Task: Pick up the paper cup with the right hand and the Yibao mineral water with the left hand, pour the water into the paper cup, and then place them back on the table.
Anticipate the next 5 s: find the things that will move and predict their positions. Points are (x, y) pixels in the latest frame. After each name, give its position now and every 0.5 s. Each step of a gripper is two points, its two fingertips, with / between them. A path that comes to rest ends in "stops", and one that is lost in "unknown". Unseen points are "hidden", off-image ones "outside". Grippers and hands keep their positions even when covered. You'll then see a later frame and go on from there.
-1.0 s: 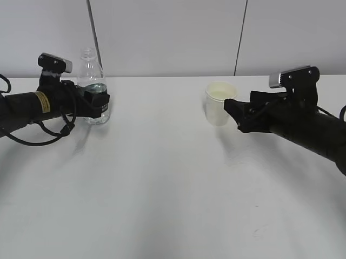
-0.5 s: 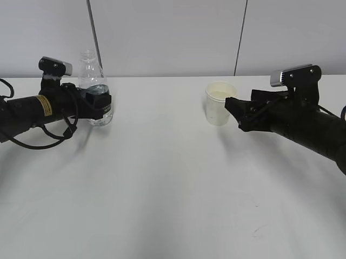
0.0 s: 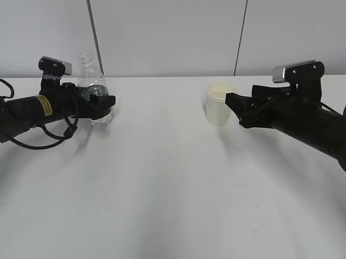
robot's left gripper: (99, 93)/(113, 99) (97, 79)/(112, 86) (90, 53)/(105, 60) (54, 24)/(73, 26) (29, 24)/(52, 25) (20, 41)/(45, 40) (15, 54)/(38, 54) (27, 62)/(49, 62) outside outside outside
robot's right gripper: (229, 99)/(252, 92) (229, 97)/(252, 90) (237, 75)/(262, 68) (252, 34)/(280, 31) (261, 27)/(292, 28) (269, 34)/(303, 35) (287, 64)/(326, 62) (285, 68)/(323, 67) (328, 77)/outside outside outside

